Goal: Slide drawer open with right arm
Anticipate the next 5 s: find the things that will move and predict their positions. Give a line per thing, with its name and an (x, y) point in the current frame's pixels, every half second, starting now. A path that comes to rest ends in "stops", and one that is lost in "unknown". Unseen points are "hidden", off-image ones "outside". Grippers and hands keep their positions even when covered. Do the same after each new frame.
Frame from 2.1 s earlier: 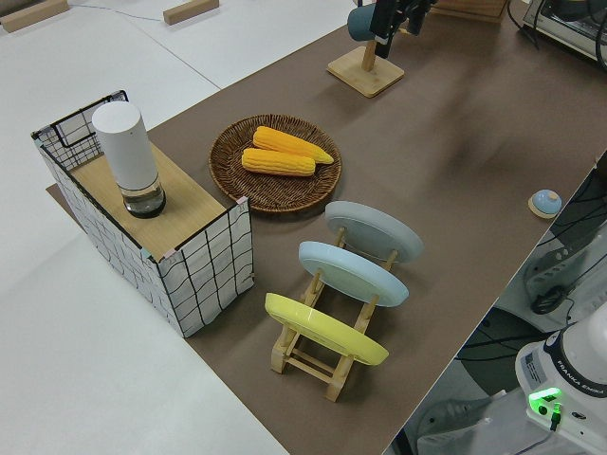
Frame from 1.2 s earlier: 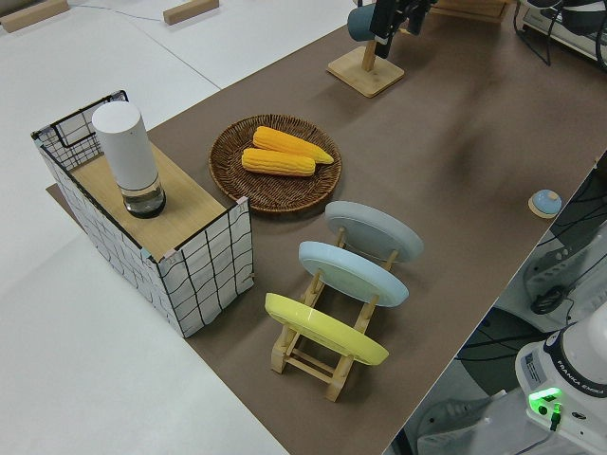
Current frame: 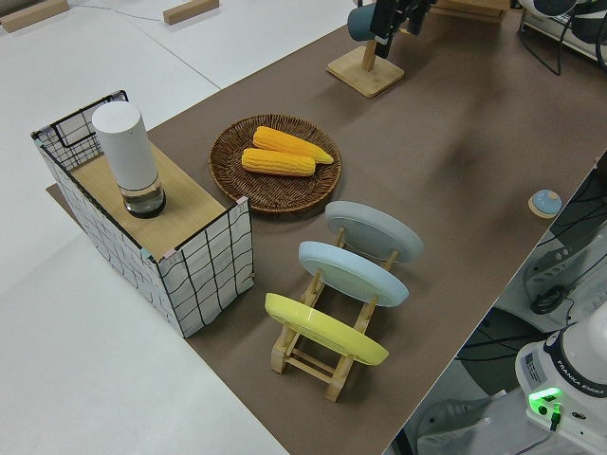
wooden drawer: (476, 3) (478, 3) (479, 4) (481, 4) (483, 4) (486, 5) stops

